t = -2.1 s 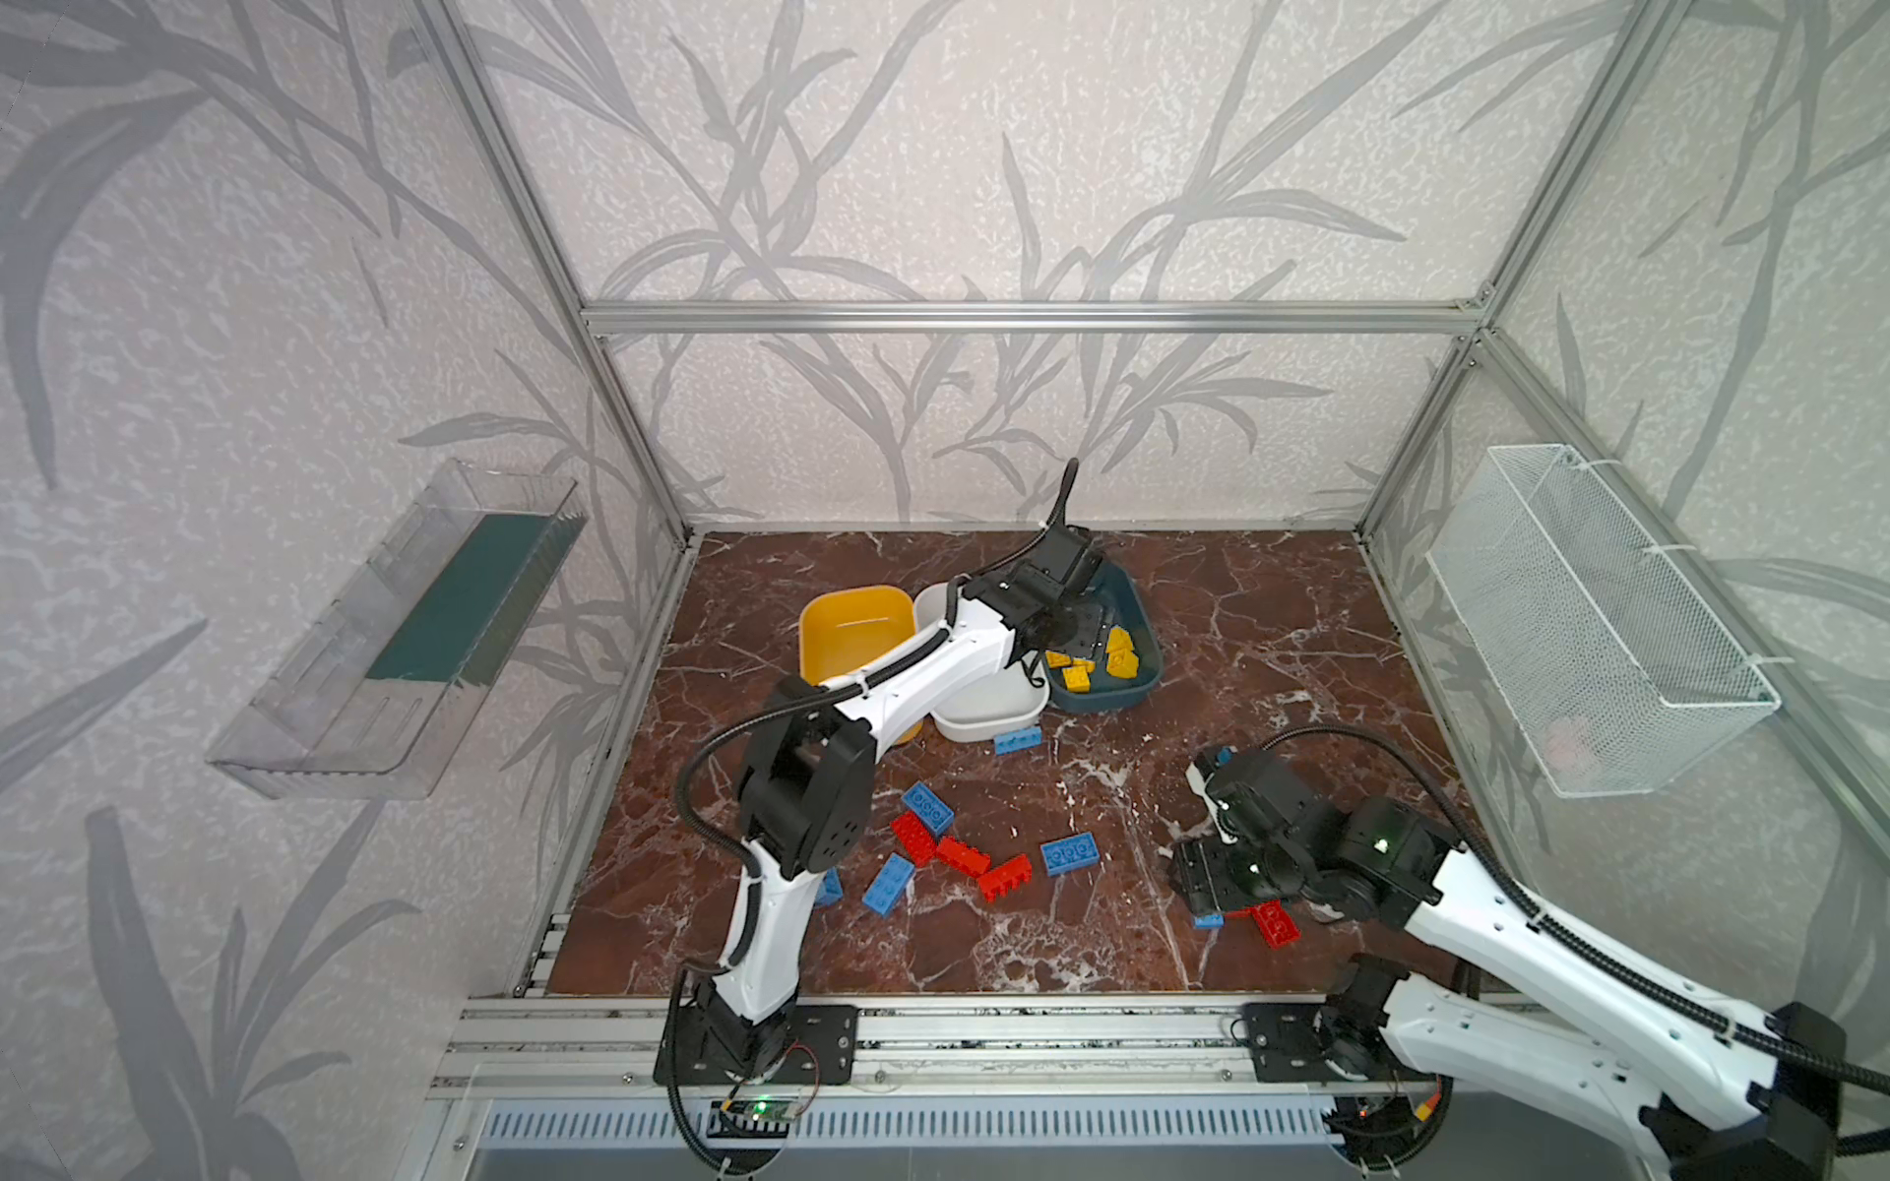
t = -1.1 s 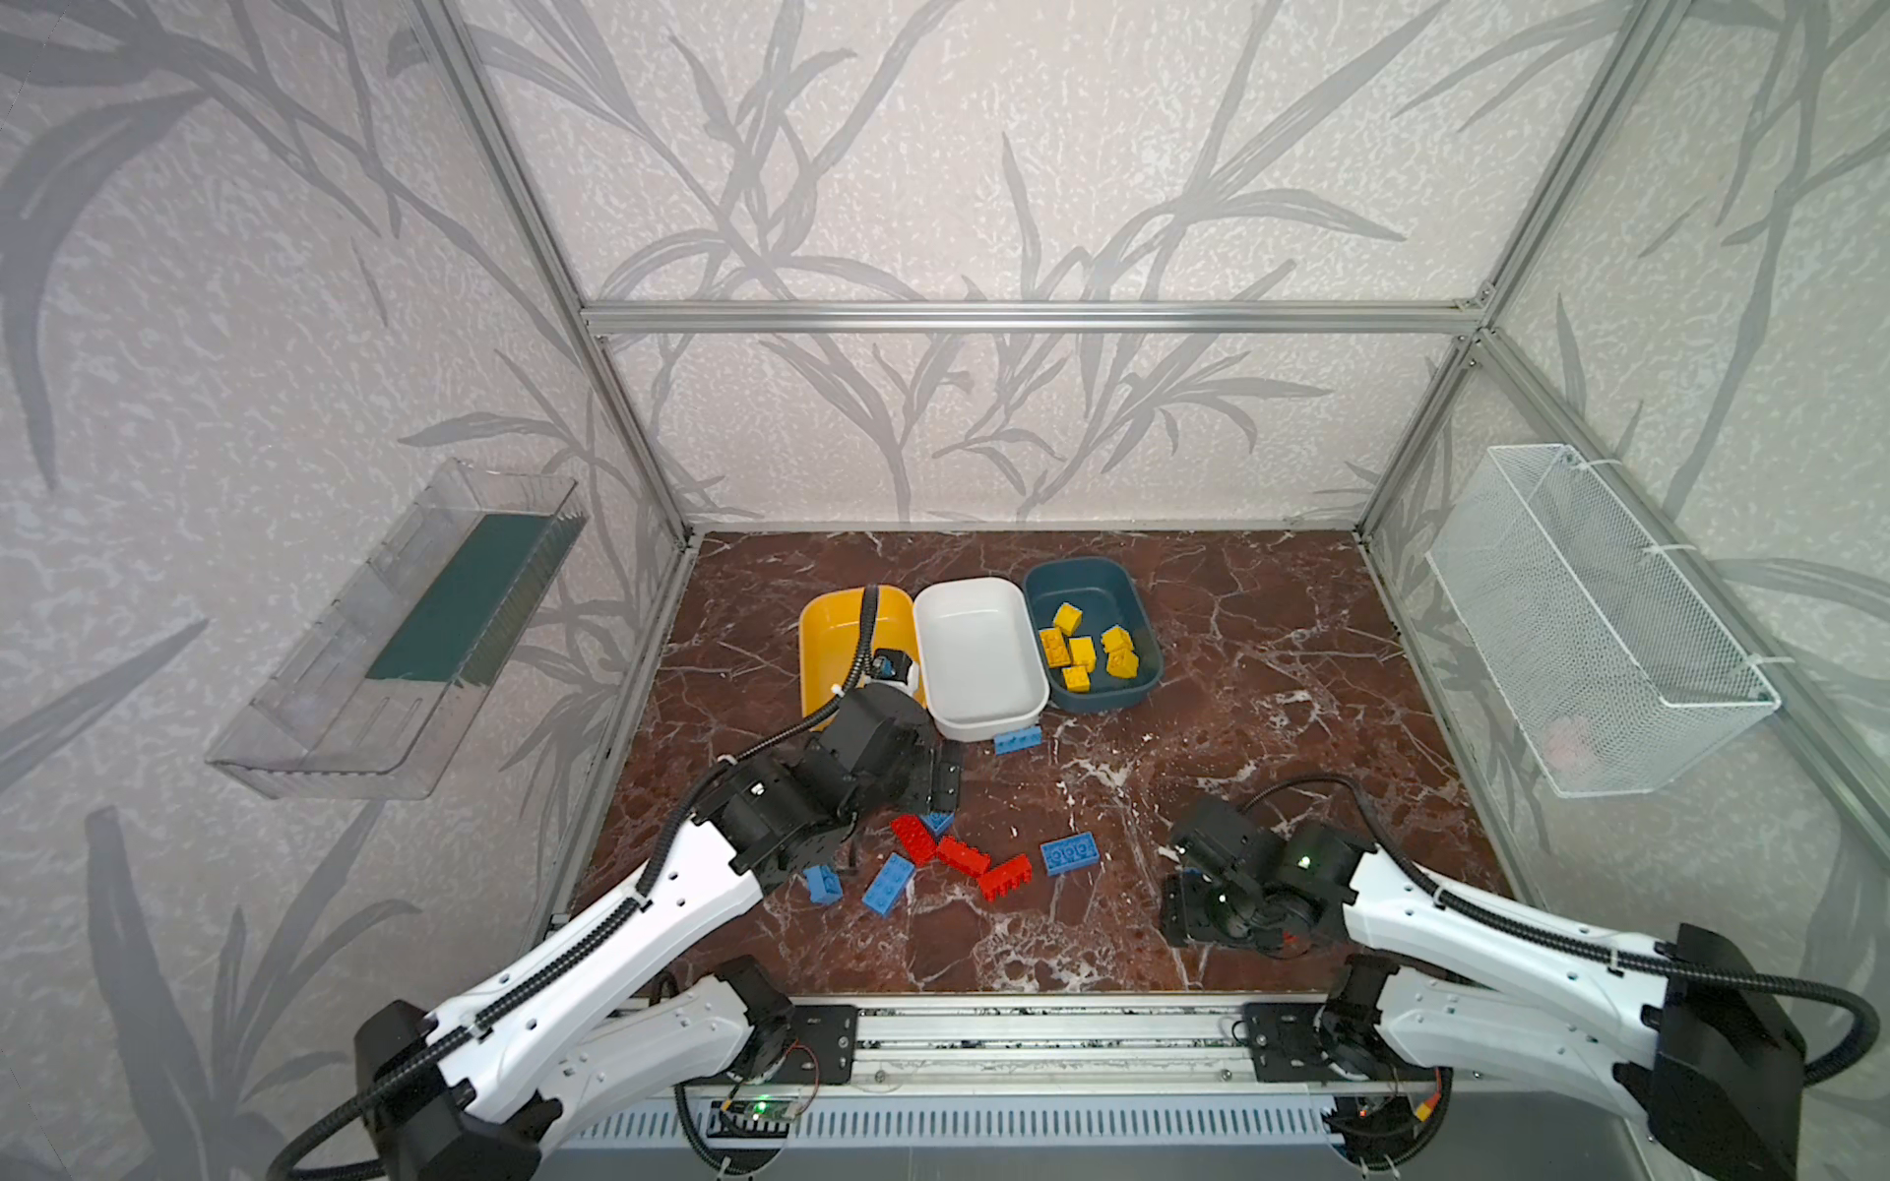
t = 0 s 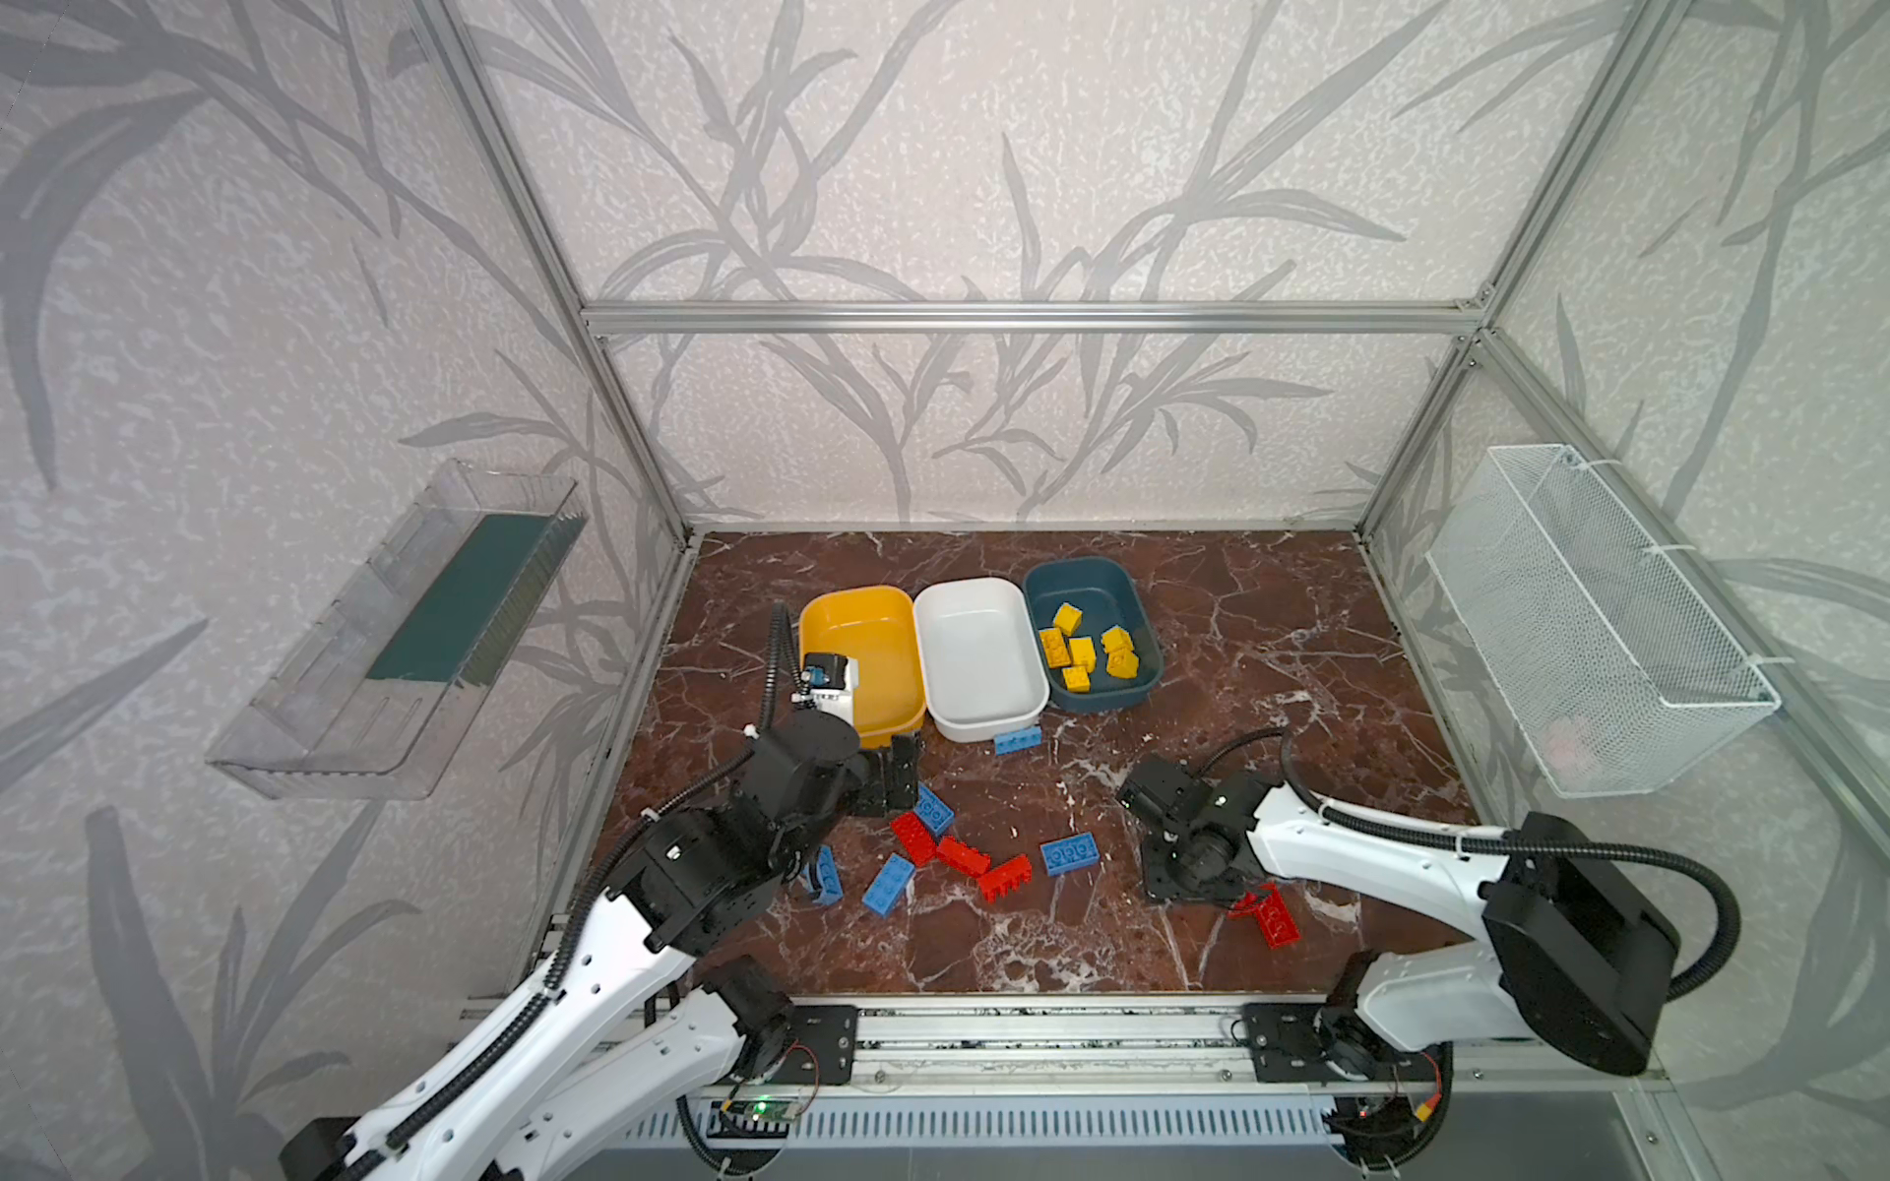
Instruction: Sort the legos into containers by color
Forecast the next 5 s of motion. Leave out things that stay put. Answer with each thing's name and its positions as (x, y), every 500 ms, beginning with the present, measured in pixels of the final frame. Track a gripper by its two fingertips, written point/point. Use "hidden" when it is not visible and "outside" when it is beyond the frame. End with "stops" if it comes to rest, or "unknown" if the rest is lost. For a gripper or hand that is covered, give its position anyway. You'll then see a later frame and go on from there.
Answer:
blue lego brick: hidden (1170, 883) (1137, 842) (1083, 781) (1021, 712) (974, 665) stops
robot's left gripper: (833, 729)/(916, 734) (829, 728)/(912, 733) (825, 729)/(908, 733) (823, 729)/(907, 732) (838, 734)/(920, 742) (860, 743)/(940, 761) (931, 750)/(1002, 786) (1004, 789)/(1062, 842) (1033, 823)/(1077, 877) (1045, 841)/(1067, 870) (1054, 830)/(1069, 848)
robot's right gripper: (1152, 886)/(1196, 888) (1146, 876)/(1186, 879) (1138, 859)/(1164, 860) (1029, 688)/(1052, 688) (971, 628)/(992, 629) (968, 627)/(1010, 629) (1056, 610)/(1102, 621) (1147, 677)/(1187, 702) (1167, 683)/(1203, 712) stops

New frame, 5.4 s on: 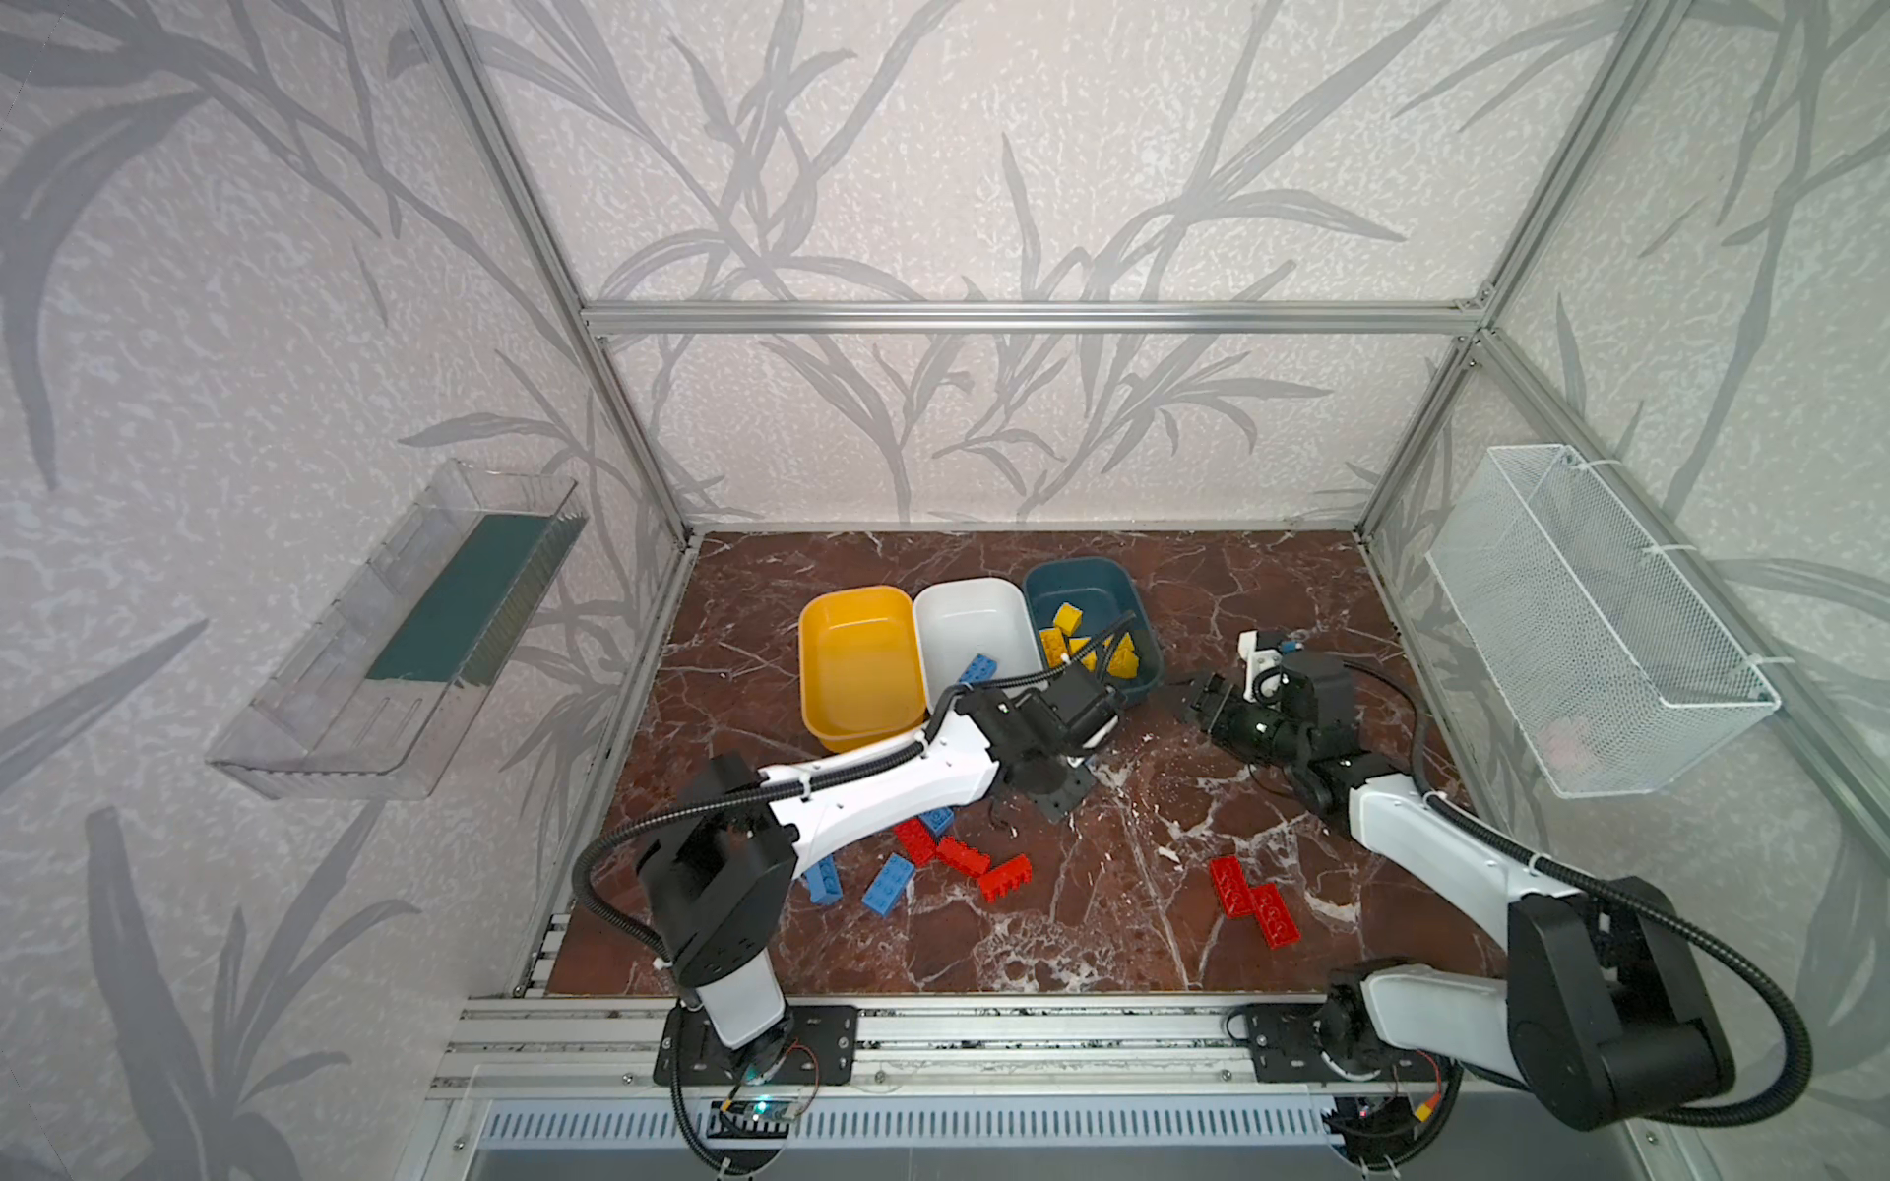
robot's left gripper: (1049, 767)/(1066, 784) (990, 632)/(1011, 639) (963, 641)/(992, 644) (929, 635)/(994, 637) (836, 675)/(919, 673) (802, 727)/(887, 727) (805, 727)/(889, 729) (808, 729)/(892, 730) stops
robot's right gripper: (1157, 686)/(1193, 712) (1130, 703)/(1169, 722) (1110, 710)/(1156, 719) (1058, 744)/(1121, 731) (1021, 770)/(1087, 750) (995, 761)/(1062, 747) (981, 750)/(1048, 737) (988, 742)/(1032, 734) (993, 751)/(1038, 740) (981, 708)/(1026, 697) (970, 675)/(1013, 667)

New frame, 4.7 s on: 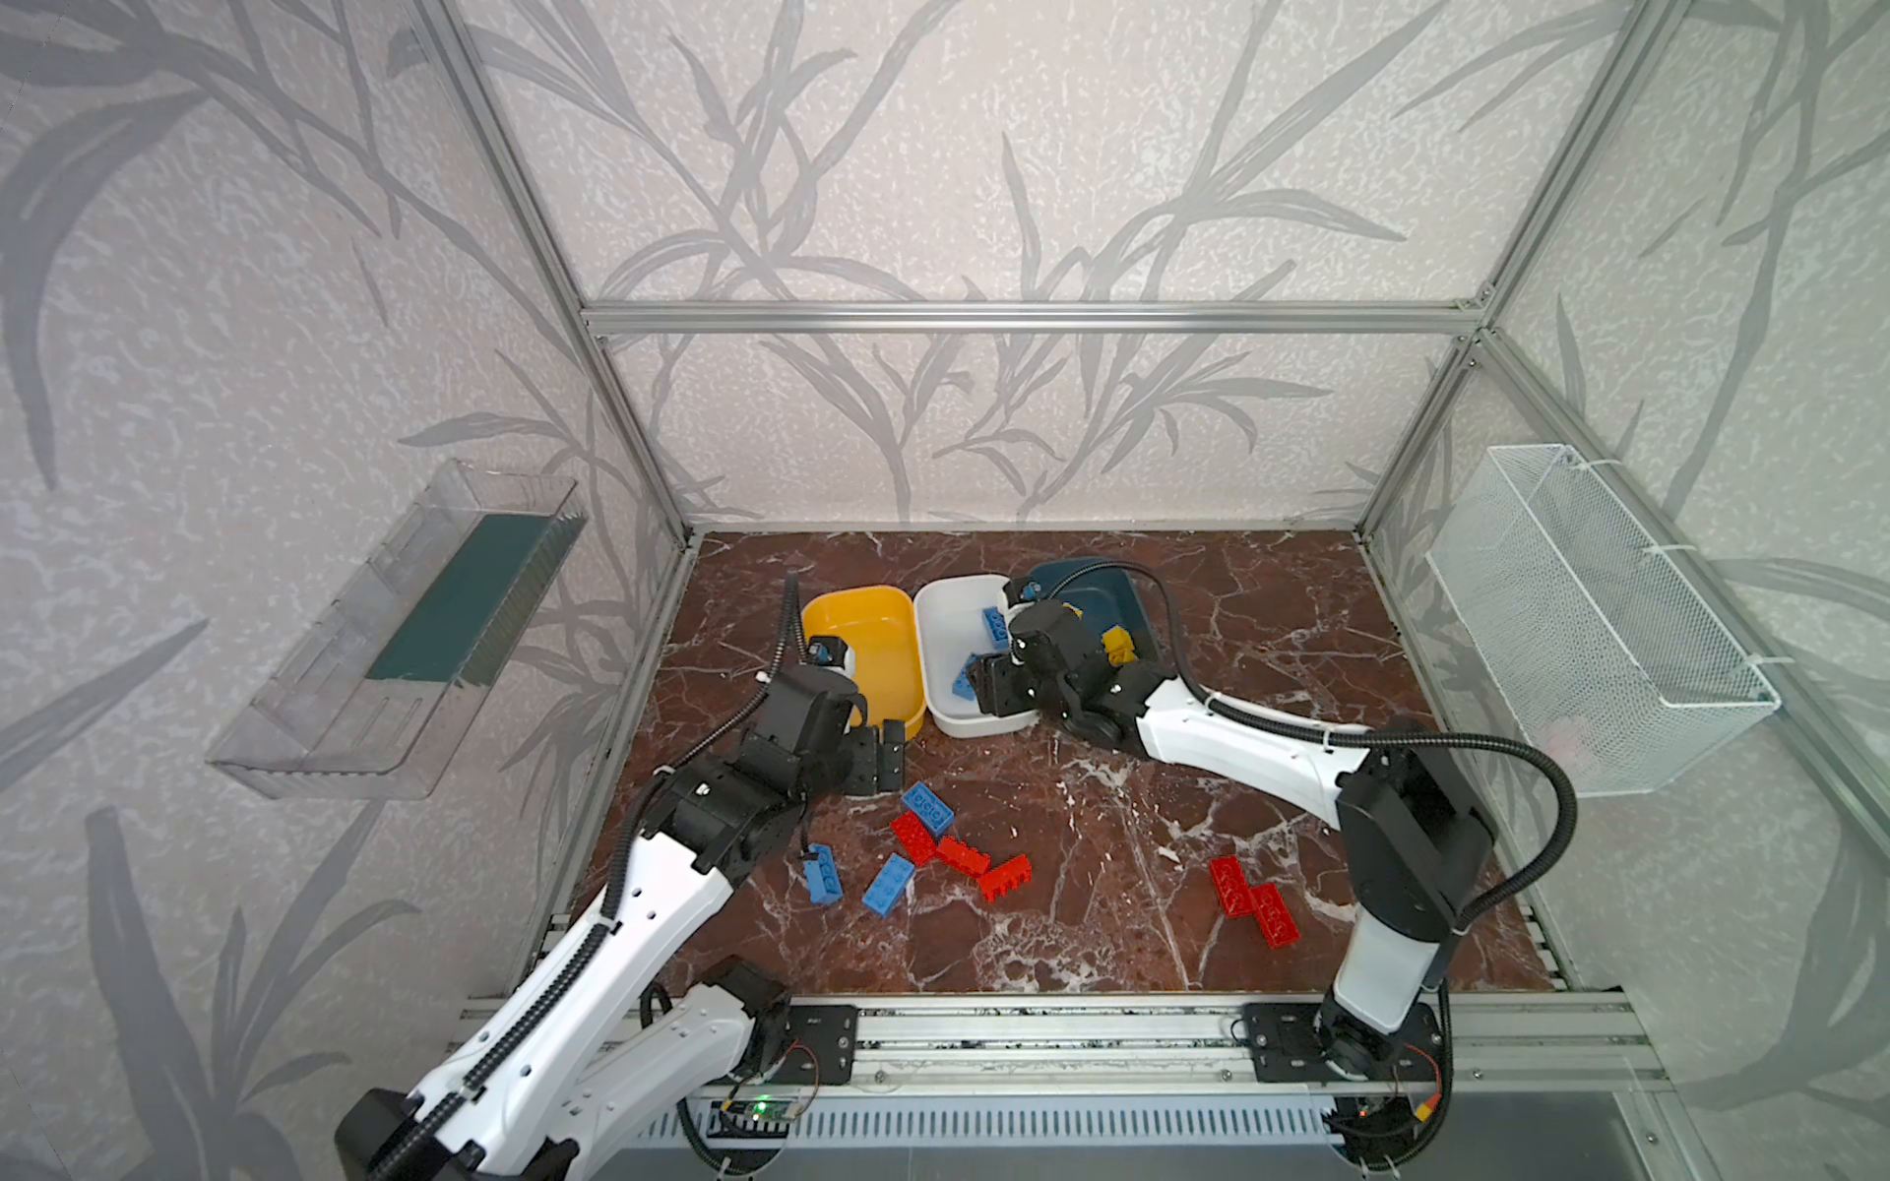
blue lego brick: (886, 883) (886, 883) (886, 883) (886, 883) (886, 883) hidden hidden hidden hidden hidden (1016, 679)
robot's left gripper: (818, 733)/(900, 736) (819, 735)/(901, 738) (850, 793)/(918, 795) (870, 869)/(925, 871) (868, 884)/(915, 886) (878, 886)/(905, 887) (885, 849)/(909, 849) (918, 738)/(942, 742) (972, 643)/(994, 647) (968, 640)/(997, 644) (931, 638)/(982, 643)
robot's right gripper: (970, 671)/(1015, 662) (970, 675)/(1021, 666) (1001, 669)/(1057, 662) (1050, 702)/(1107, 698) (1068, 716)/(1125, 713) (1067, 715)/(1124, 712) (1067, 717)/(1123, 714) (1082, 737)/(1137, 736) (1088, 738)/(1144, 738) (1089, 735)/(1144, 734) (1046, 747)/(1102, 737)

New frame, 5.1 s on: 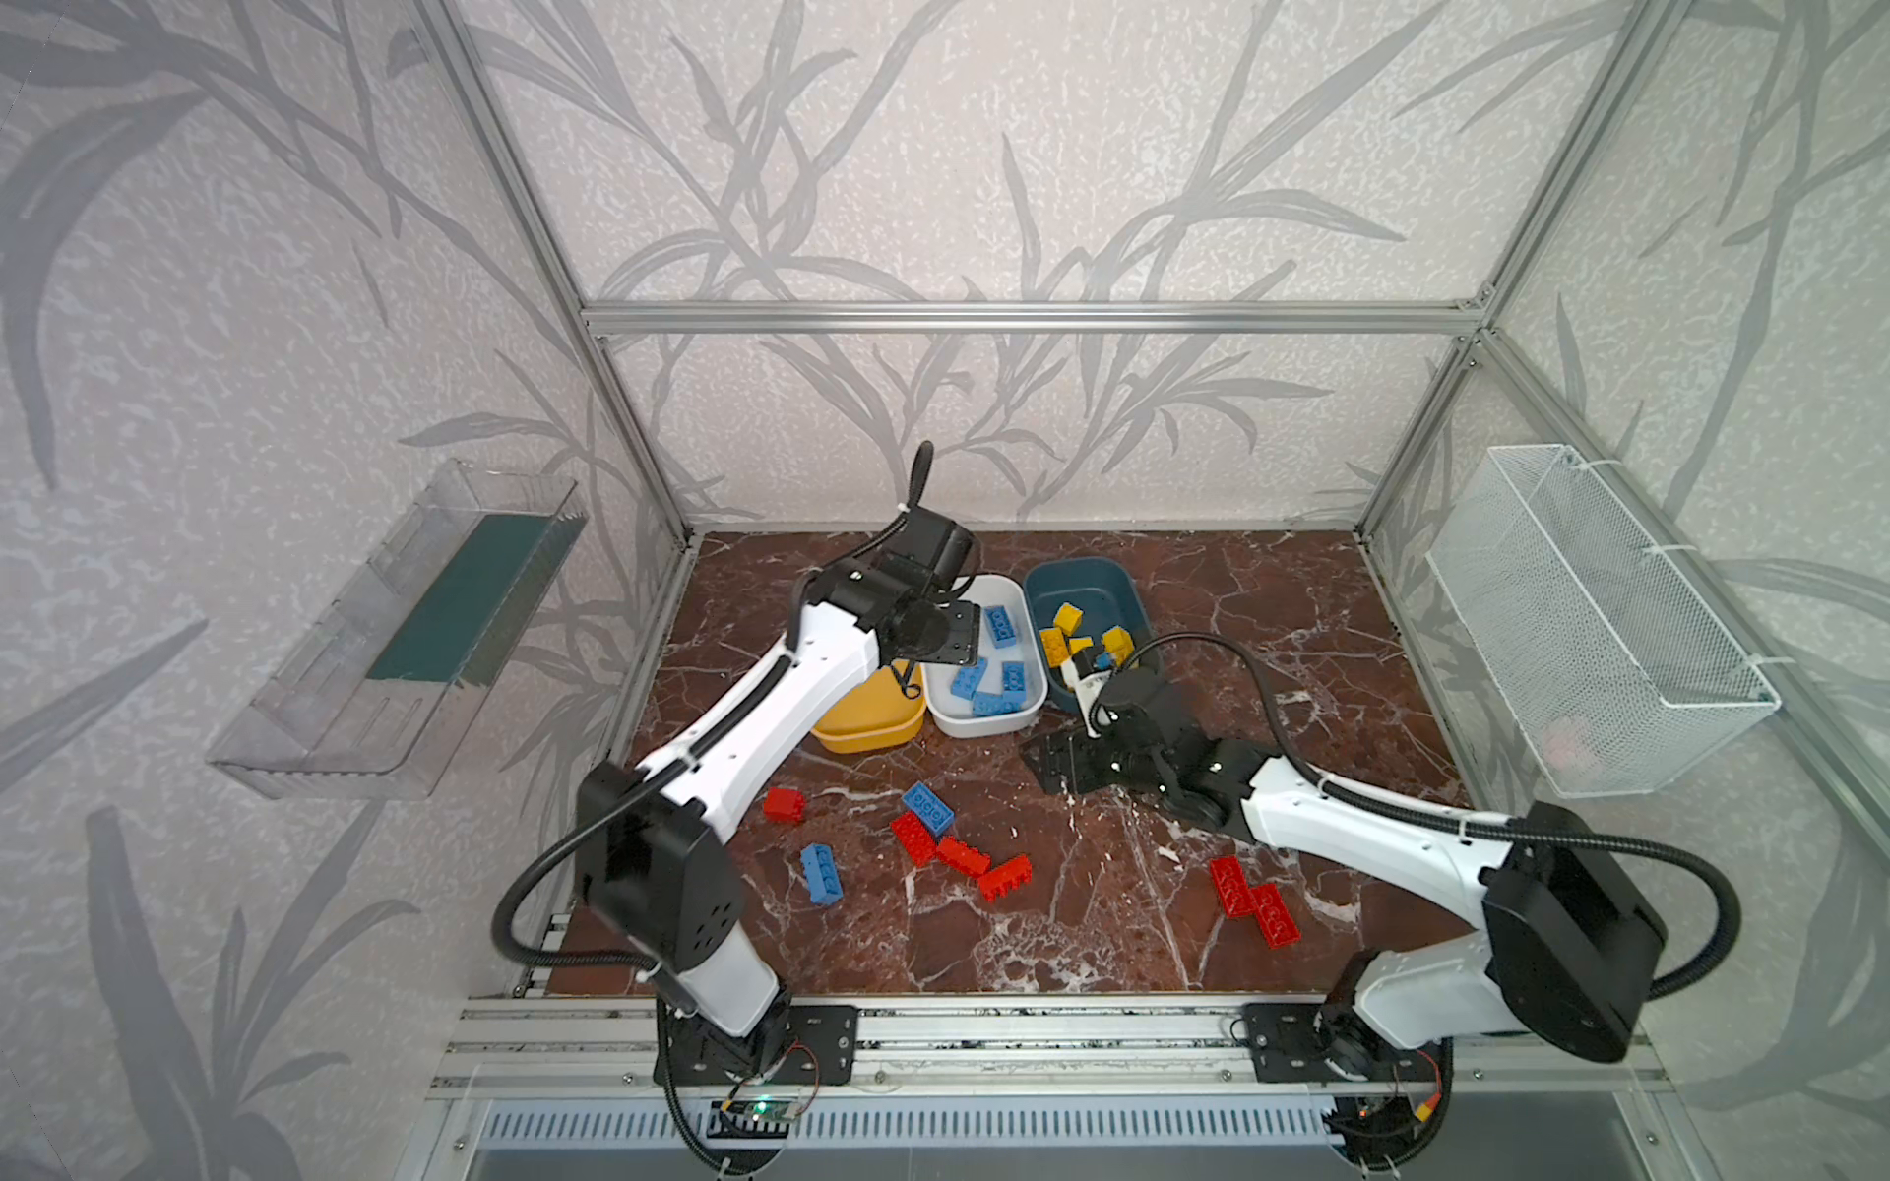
blue lego brick: (927, 806) (927, 806) hidden hidden hidden hidden hidden (965, 640) (986, 679) stops
robot's left gripper: (914, 635)/(968, 639) (821, 684)/(882, 683) (807, 720)/(868, 721) (807, 720)/(868, 721) (808, 720)/(870, 722) (806, 720)/(870, 721) (772, 720)/(860, 715) (759, 724)/(848, 712) (761, 738)/(848, 720) (766, 838)/(840, 809) (796, 885)/(851, 857)
robot's right gripper: (1021, 751)/(1076, 736) (920, 792)/(971, 759) (919, 820)/(966, 781) (924, 827)/(965, 788) (919, 830)/(934, 812) (921, 820)/(937, 802) (946, 715)/(965, 703) (952, 653)/(972, 645) (954, 660)/(999, 644) (991, 691)/(1038, 676) (1016, 724)/(1063, 712)

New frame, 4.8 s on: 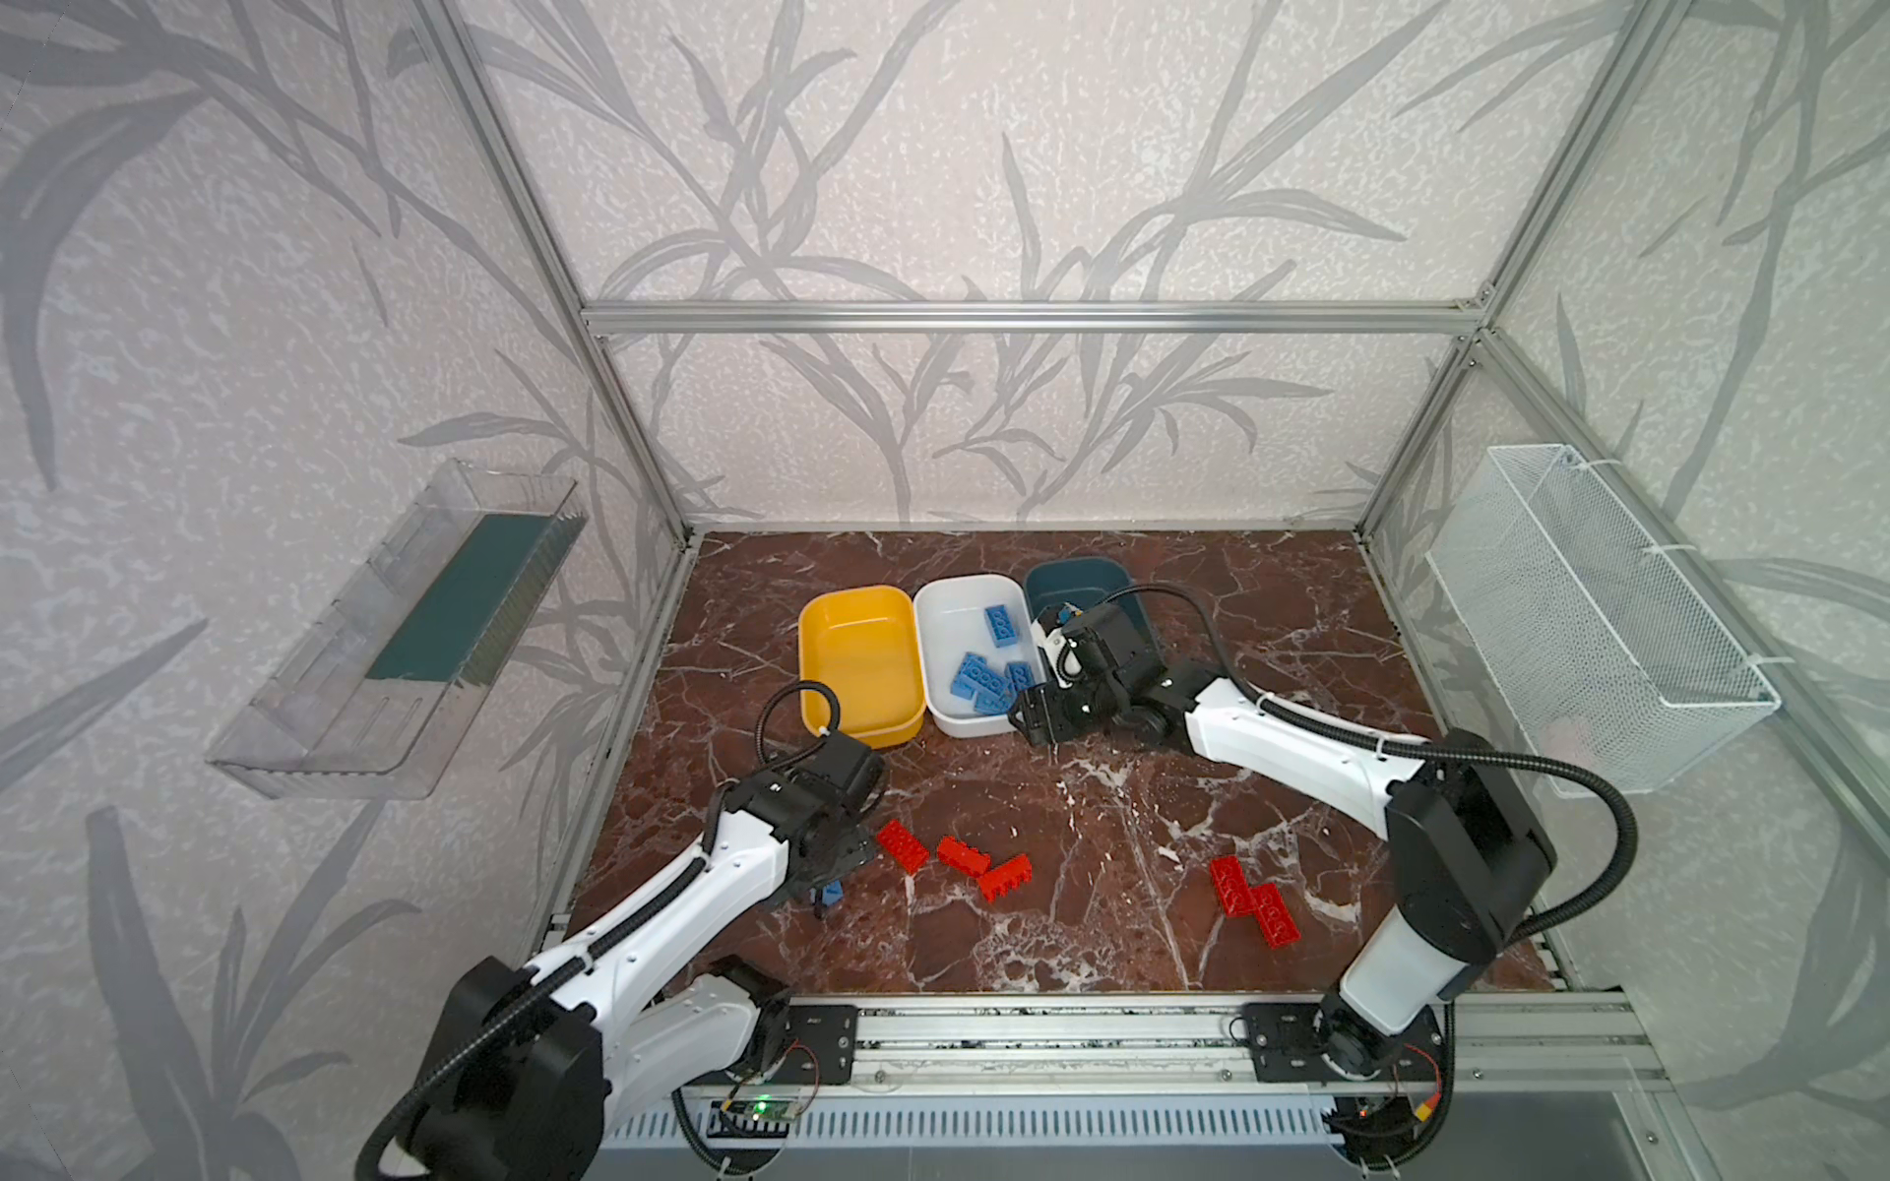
blue lego brick: (821, 874) hidden (839, 873) (841, 869) (842, 868) (842, 868) (850, 865) hidden hidden hidden (948, 647)
robot's left gripper: (782, 882)/(845, 851) (806, 891)/(853, 866) (823, 874)/(850, 859) (825, 852)/(848, 842) (816, 843)/(862, 825) (822, 878)/(860, 863) (841, 859)/(856, 854) (857, 742)/(873, 738) (931, 650)/(946, 648) (953, 645)/(982, 644) (925, 629)/(996, 625)
robot's right gripper: (1009, 717)/(1056, 703) (1024, 741)/(1071, 729) (1022, 739)/(1069, 726) (1021, 737)/(1067, 725) (1019, 738)/(1065, 726) (1018, 738)/(1064, 727) (1018, 739)/(1065, 727) (1019, 743)/(1065, 732) (1034, 740)/(1080, 730) stops

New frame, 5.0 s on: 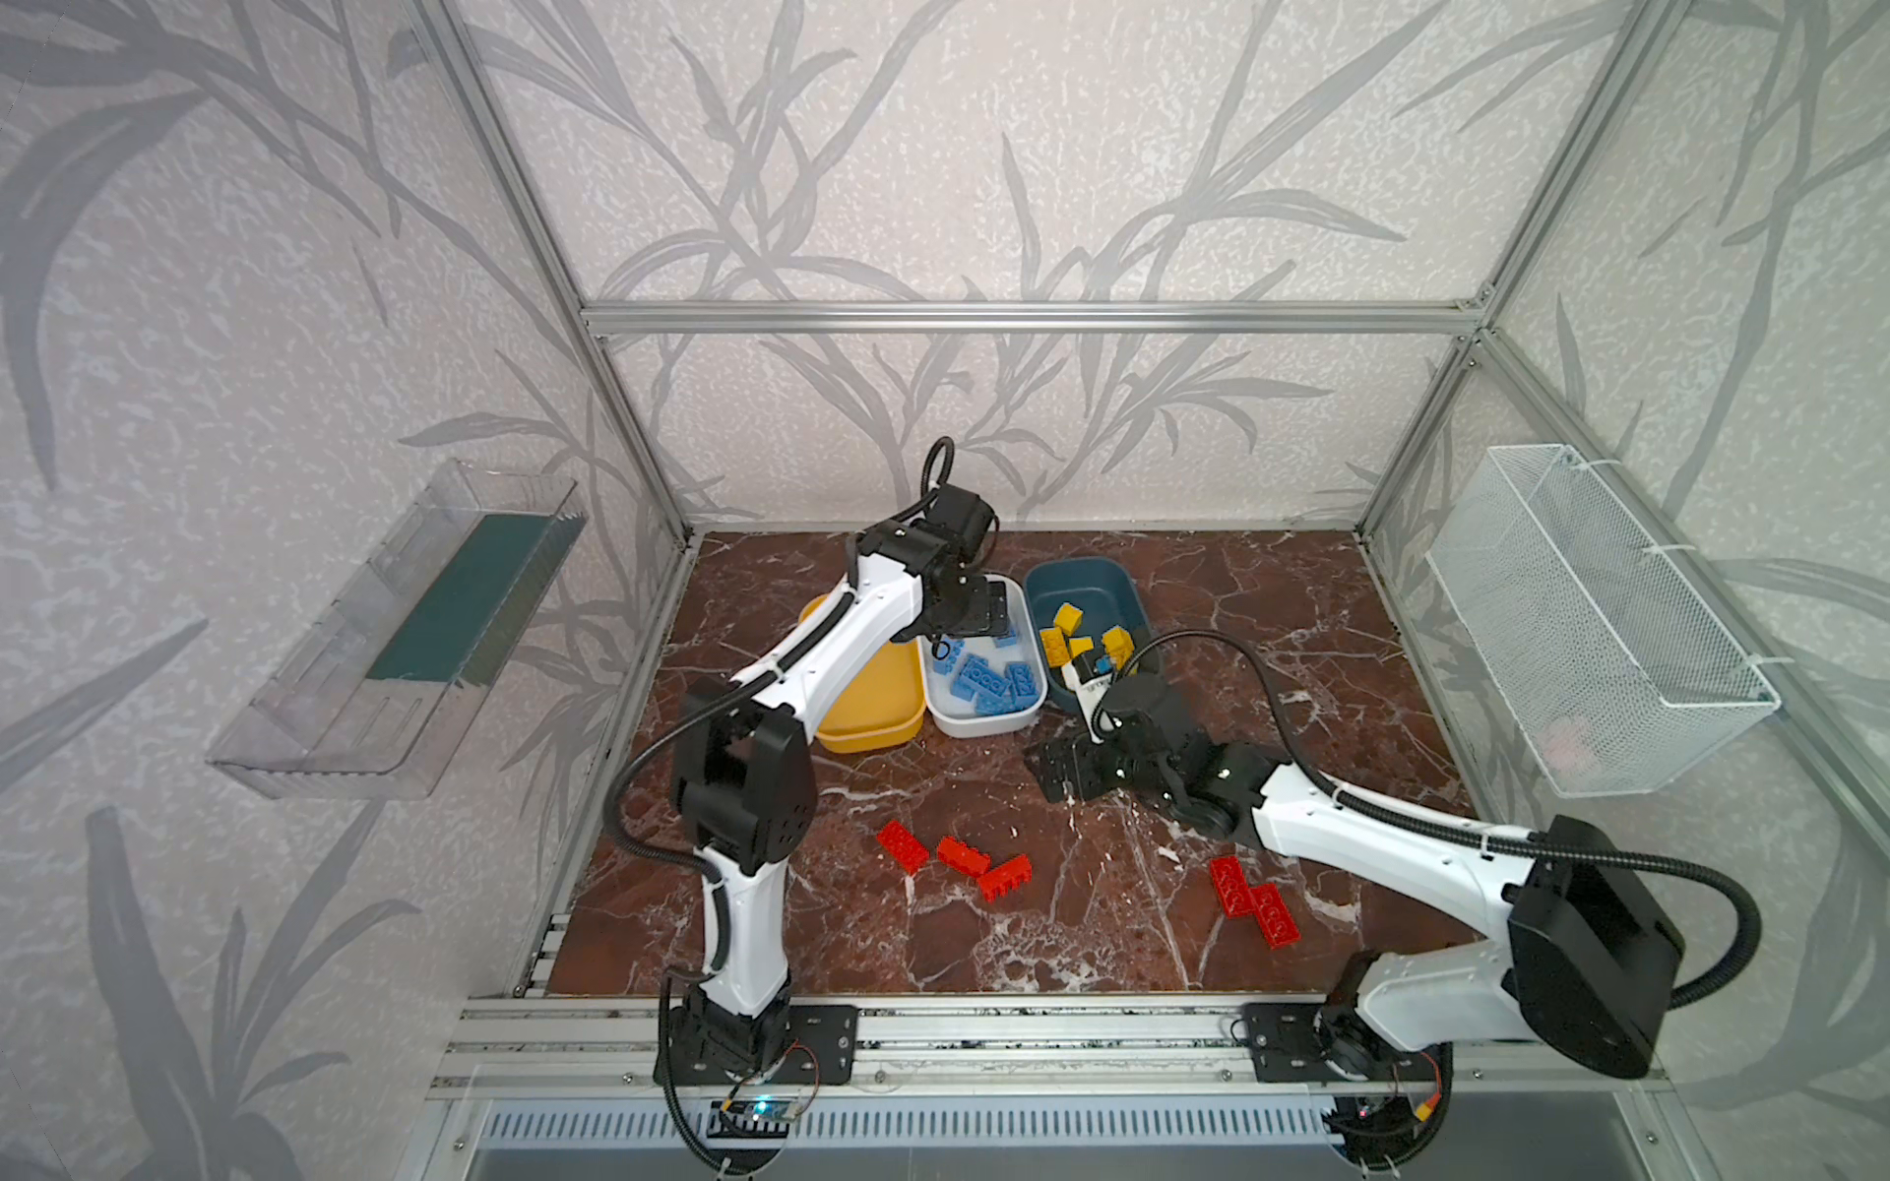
red lego brick: (1004, 874) hidden hidden hidden hidden hidden hidden hidden (856, 709) stops
robot's left gripper: (922, 627)/(994, 623) (843, 653)/(925, 642) (811, 700)/(895, 688) (814, 706)/(898, 696) (789, 721)/(874, 708) (712, 757)/(803, 730) (689, 772)/(780, 738) (705, 766)/(797, 740) (707, 770)/(797, 743) (739, 785)/(814, 772) (754, 819)/(824, 806)
robot's right gripper: (1024, 756)/(1087, 732) (982, 875)/(1043, 827) (965, 913)/(1029, 864) (975, 904)/(1017, 874) (978, 894)/(1020, 863) (953, 814)/(996, 786) (881, 706)/(920, 685) (844, 698)/(886, 677) (864, 706)/(912, 686) (974, 770)/(1020, 752) (1011, 771)/(1056, 761)

